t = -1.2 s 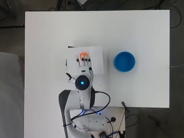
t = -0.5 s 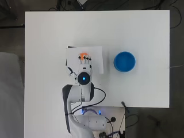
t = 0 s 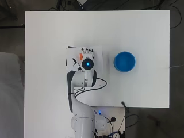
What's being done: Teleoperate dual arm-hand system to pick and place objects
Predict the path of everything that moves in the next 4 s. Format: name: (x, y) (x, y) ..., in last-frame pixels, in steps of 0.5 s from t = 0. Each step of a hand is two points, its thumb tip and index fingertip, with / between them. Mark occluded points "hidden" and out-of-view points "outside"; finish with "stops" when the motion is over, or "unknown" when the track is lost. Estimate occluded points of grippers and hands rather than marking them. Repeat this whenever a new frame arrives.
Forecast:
orange cube: (84, 56) (88, 59) (97, 60) (114, 61) (123, 61) hidden hidden hidden (126, 60)
five-fingered robot hand: (73, 59)/(83, 48) (81, 59)/(87, 52) (92, 59)/(96, 54) (109, 59)/(114, 55) (118, 58)/(124, 54) (115, 57)/(125, 51) (113, 55)/(126, 48) (98, 57)/(112, 45) (85, 59)/(97, 43)

